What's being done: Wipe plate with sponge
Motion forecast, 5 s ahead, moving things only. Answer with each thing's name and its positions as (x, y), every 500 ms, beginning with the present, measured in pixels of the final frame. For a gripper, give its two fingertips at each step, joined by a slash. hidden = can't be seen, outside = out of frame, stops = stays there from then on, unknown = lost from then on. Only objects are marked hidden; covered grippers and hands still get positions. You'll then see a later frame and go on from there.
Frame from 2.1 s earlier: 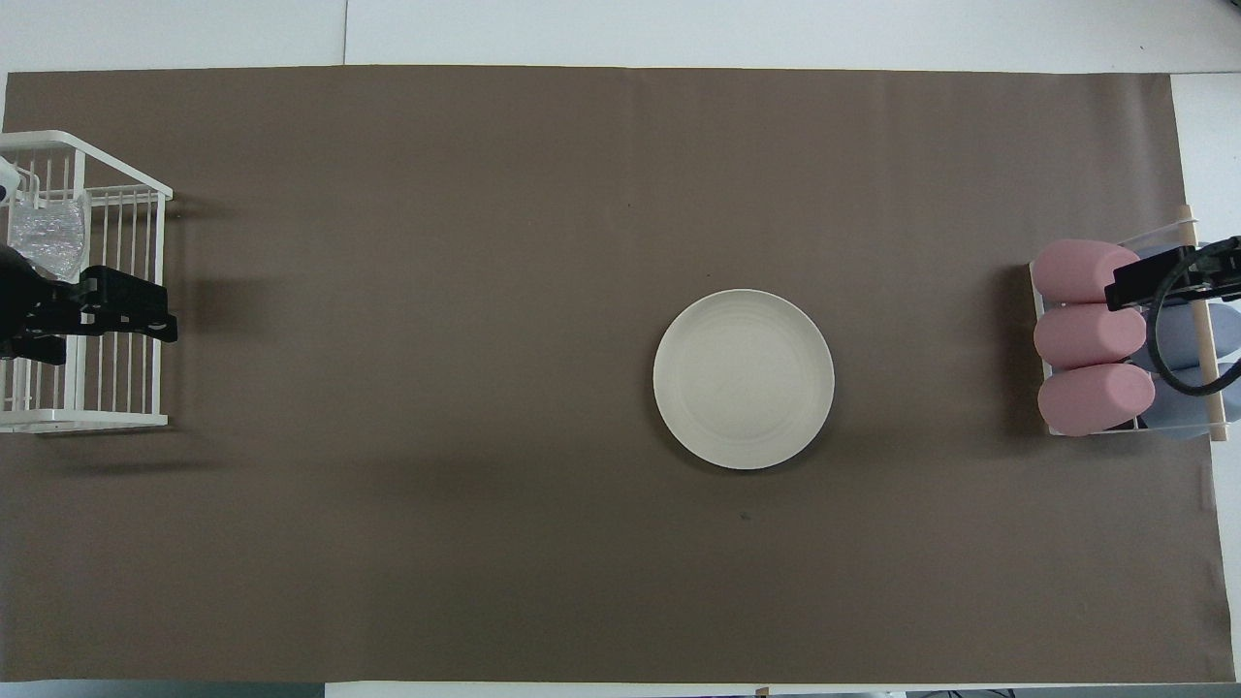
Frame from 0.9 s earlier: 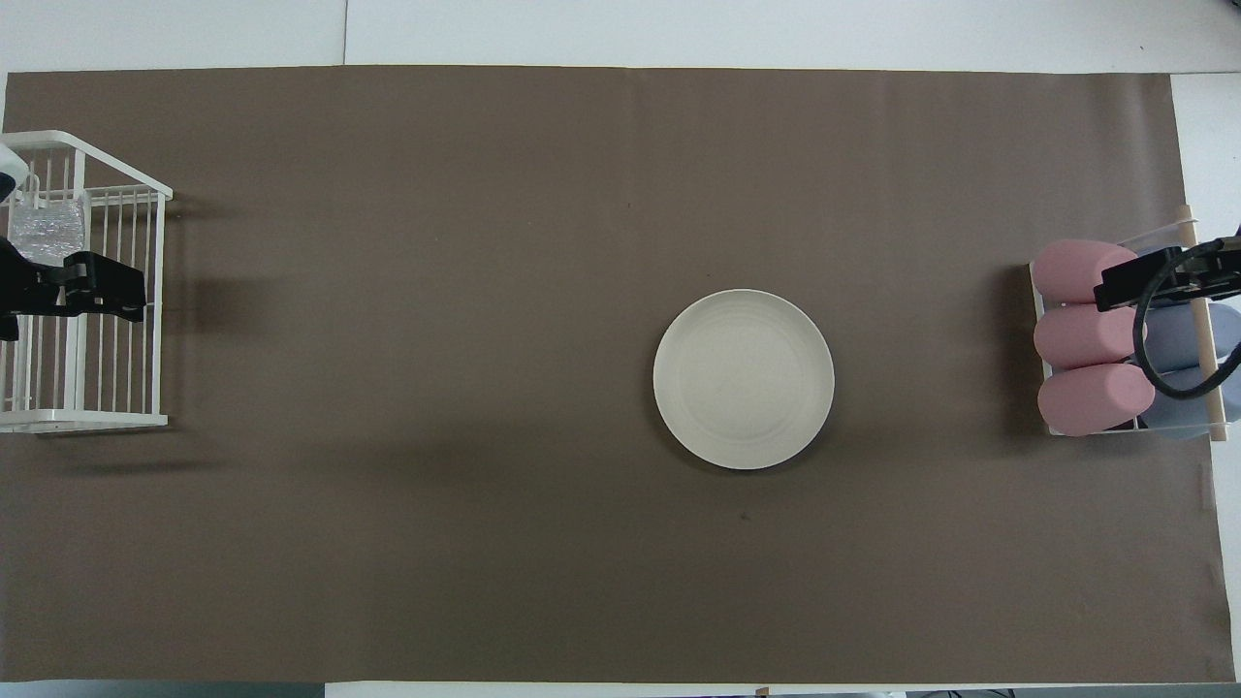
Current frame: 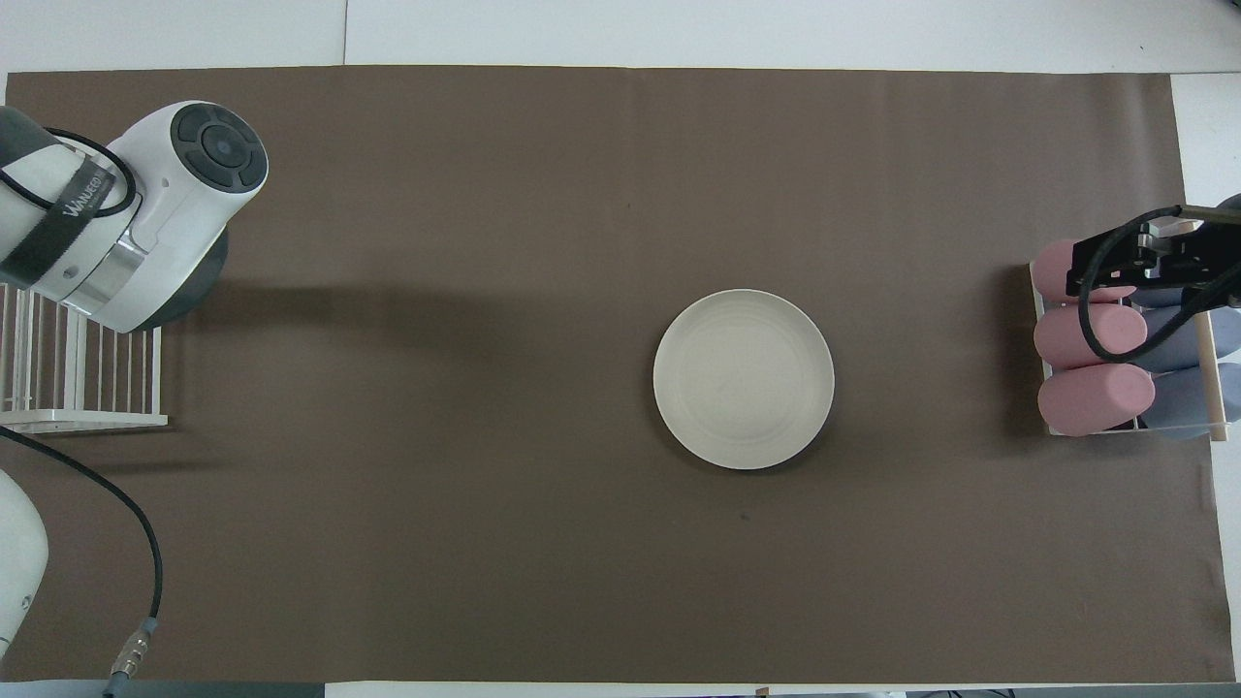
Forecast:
silver mesh sponge: hidden hidden hidden hidden (184, 262) (261, 274) (357, 295) (416, 341) (473, 375) (506, 401) (514, 409)
robot's left gripper: (125, 240)/(23, 219) (111, 236)/(22, 218) (60, 232)/(42, 230) (56, 219)/(50, 218) (139, 232)/(133, 233) (258, 231)/(253, 234) (349, 264)/(346, 268) (404, 339)/(403, 342) (484, 371)/(484, 373) (494, 380)/(494, 383) (502, 385)/(502, 387)
robot's right gripper: (1183, 298)/(1073, 282) (1107, 288)/(1005, 249) (1068, 296)/(971, 245) (1057, 301)/(964, 247) (1001, 313)/(927, 237) (886, 340)/(838, 248) (753, 330)/(732, 231) (660, 336)/(647, 243) (584, 405)/(575, 312) (564, 442)/(552, 350) (541, 454)/(528, 364)

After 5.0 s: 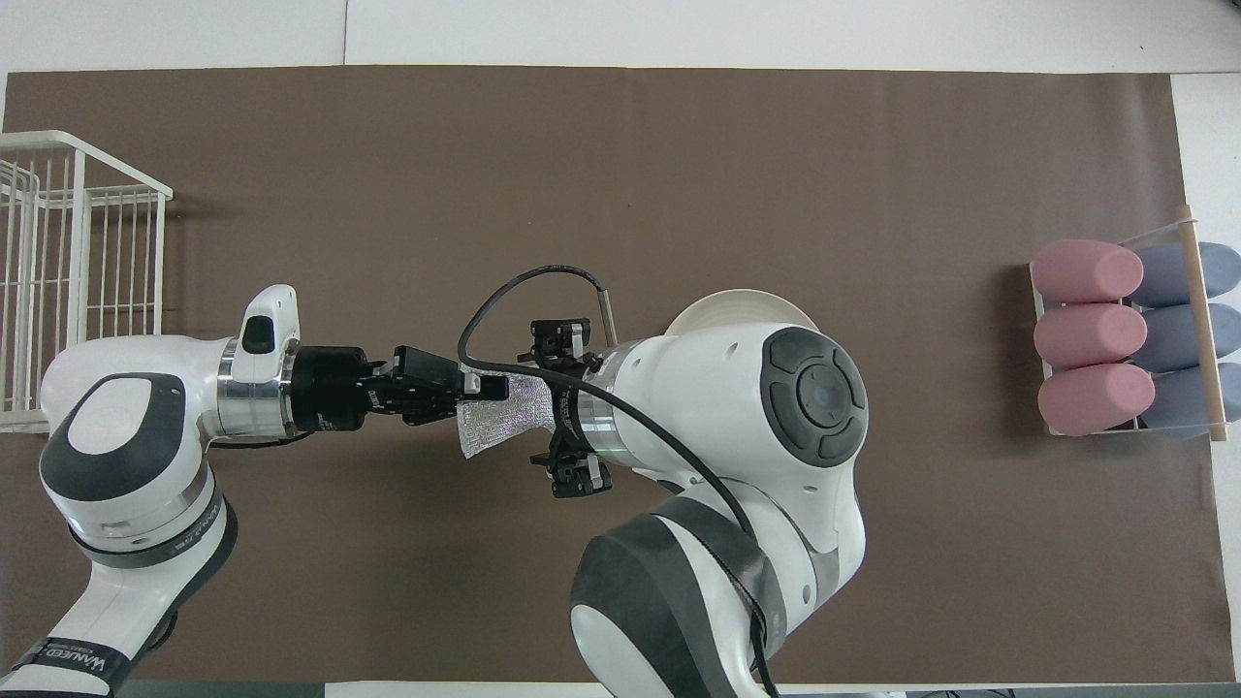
silver mesh sponge: (514, 409) (514, 411) (514, 409) (523, 409) (571, 405) (702, 394) (715, 395) (733, 392) (738, 390) (700, 408) (760, 385)
robot's left gripper: (502, 384)/(502, 387) (503, 387)/(503, 389) (504, 390)/(504, 393) (502, 383)/(501, 399) (489, 374)/(489, 406) (485, 405)/(467, 428) (455, 439)/(418, 447) (424, 435)/(385, 442) (416, 427)/(372, 439) stops
robot's right gripper: (541, 453)/(528, 363) (545, 453)/(534, 372) (534, 409)/(533, 397) (546, 404)/(545, 395) (677, 373)/(675, 366) (719, 386)/(717, 380) (727, 389)/(725, 383) (765, 375)/(762, 369) (739, 384)/(737, 378) (724, 391)/(722, 385) (786, 367)/(782, 362)

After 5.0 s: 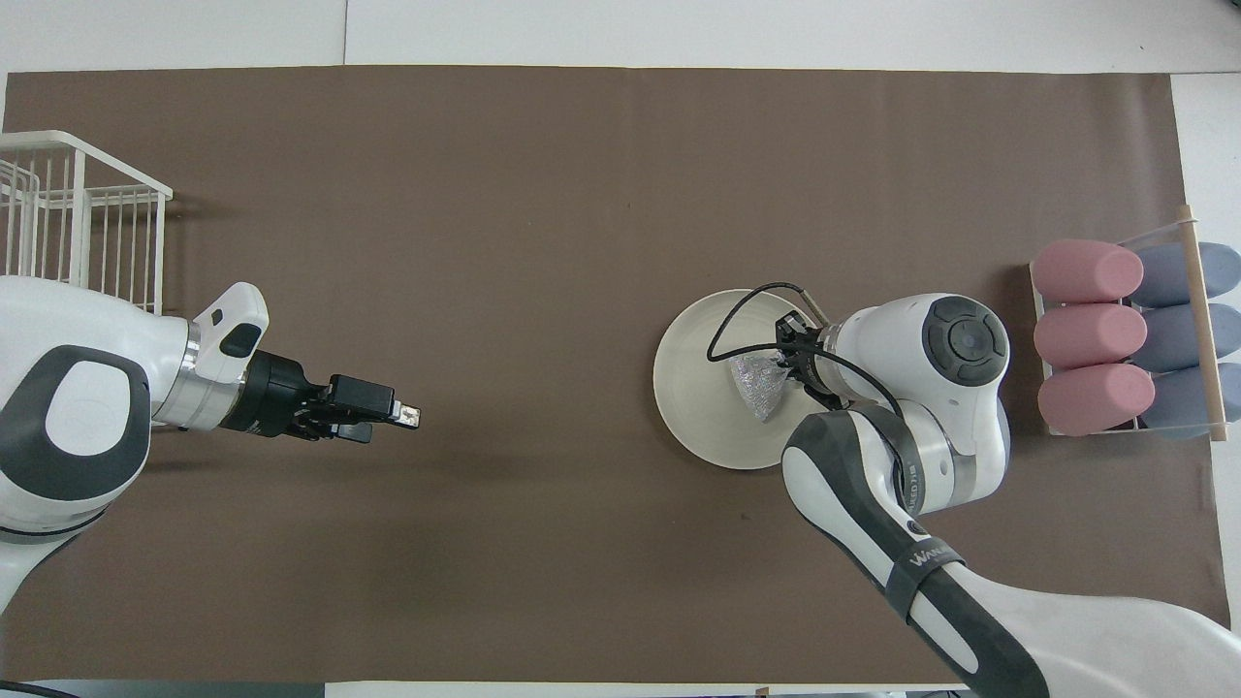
silver mesh sponge: (764, 384) (734, 396) (697, 406) (683, 373) (643, 371) (587, 397) (572, 405) (573, 404) (574, 401) stops
robot's left gripper: (413, 417)/(369, 432) (413, 417)/(369, 431) (413, 417)/(369, 431) (415, 417)/(371, 432) (434, 384)/(402, 408) (459, 365)/(448, 395) (543, 367)/(527, 397) (559, 373)/(542, 398) (565, 389)/(563, 391) (564, 388)/(562, 389) (553, 381)/(551, 382)
robot's right gripper: (786, 367)/(783, 361) (754, 380)/(751, 374) (715, 394)/(713, 388) (704, 366)/(701, 360) (652, 368)/(650, 360) (603, 400)/(601, 391) (605, 398)/(603, 390) (605, 398)/(603, 390) (606, 398)/(604, 390) (618, 403)/(609, 362) (733, 383)/(677, 308)

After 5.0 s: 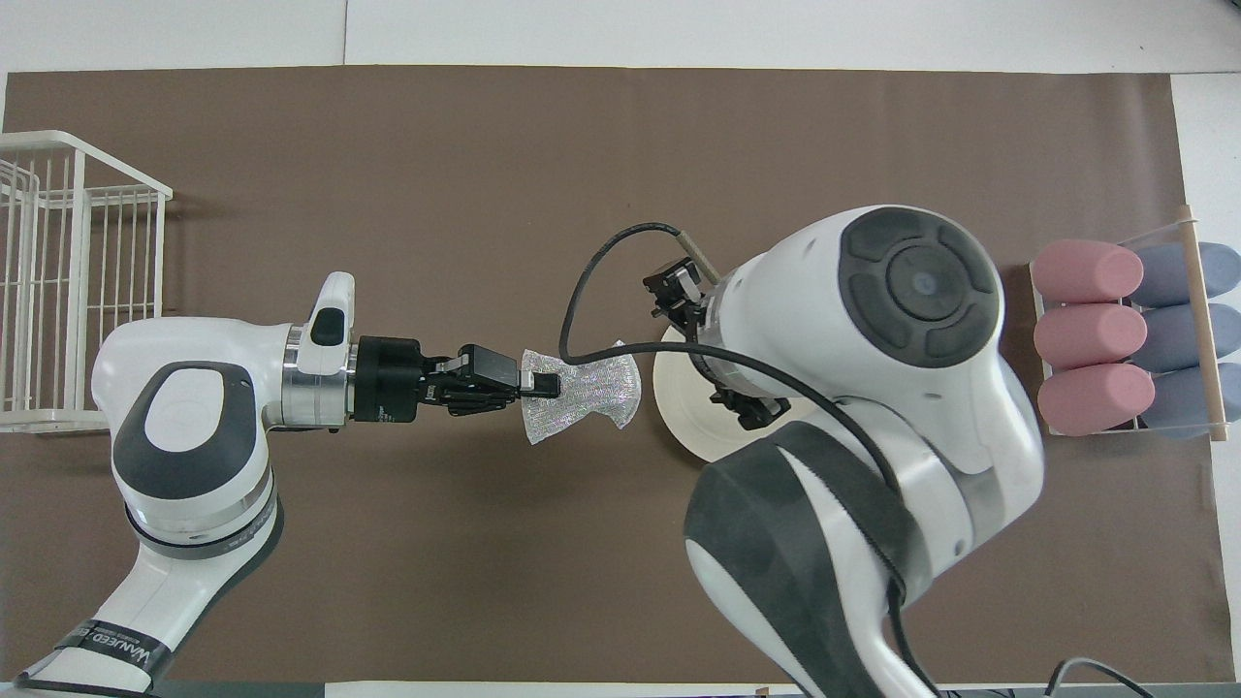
silver mesh sponge: (580, 394) (522, 381) (463, 368) (383, 355) hidden hidden (16, 248) hidden hidden hidden hidden
robot's left gripper: (554, 382)/(553, 384) (515, 374)/(513, 376) (444, 355)/(441, 357) (346, 345)/(341, 346) (244, 367)/(239, 367) (120, 325)/(113, 325) (37, 253)/(32, 251) (8, 237)/(2, 235) (41, 250)/(35, 249) (50, 255)/(45, 255) (82, 254)/(19, 252)
robot's right gripper: (717, 389)/(665, 312) (907, 367)/(822, 319) (1036, 359)/(941, 346) (1105, 328)/(1003, 334) (1112, 326)/(1012, 334) (1125, 321)/(1024, 328) (1141, 321)/(1039, 325) (1140, 321)/(1038, 325) (1153, 321)/(1051, 324) (1145, 320)/(1043, 323) (1157, 318)/(1054, 321)

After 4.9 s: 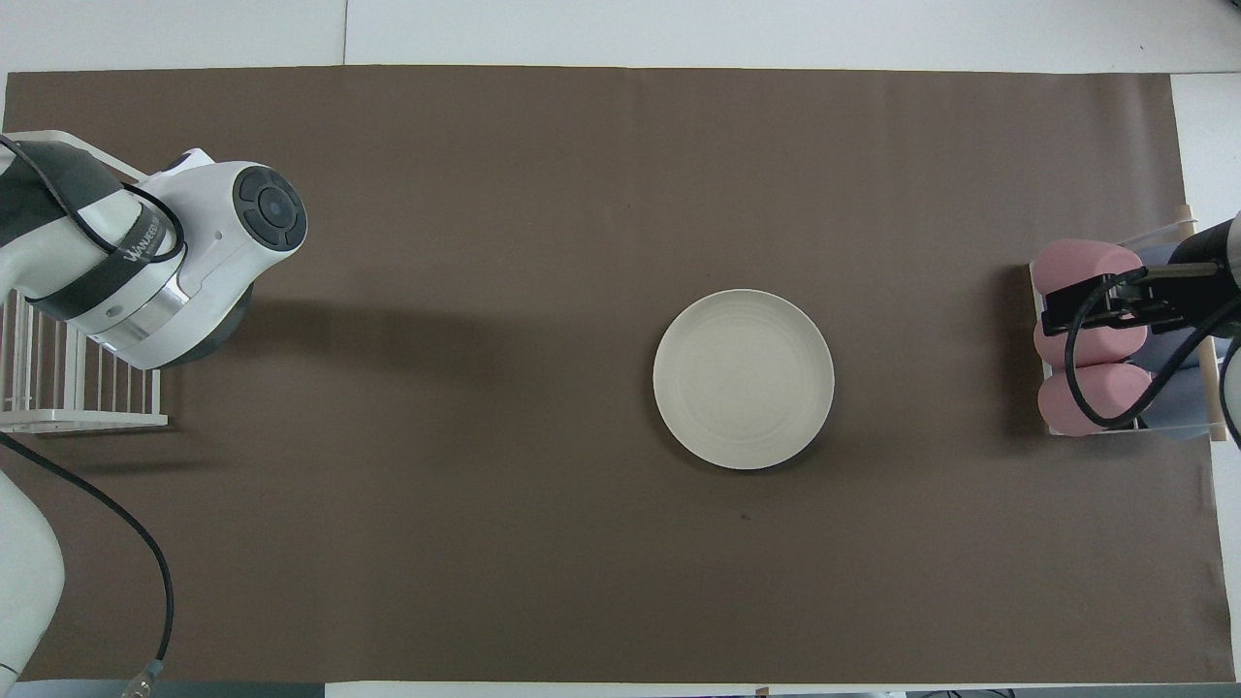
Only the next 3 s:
robot's left gripper: (73, 254)/(27, 252) (103, 254)/(3, 250) (128, 249)/(25, 254) (135, 229)/(26, 251) (106, 289)/outside (141, 327)/(33, 352) (154, 329)/(47, 353)

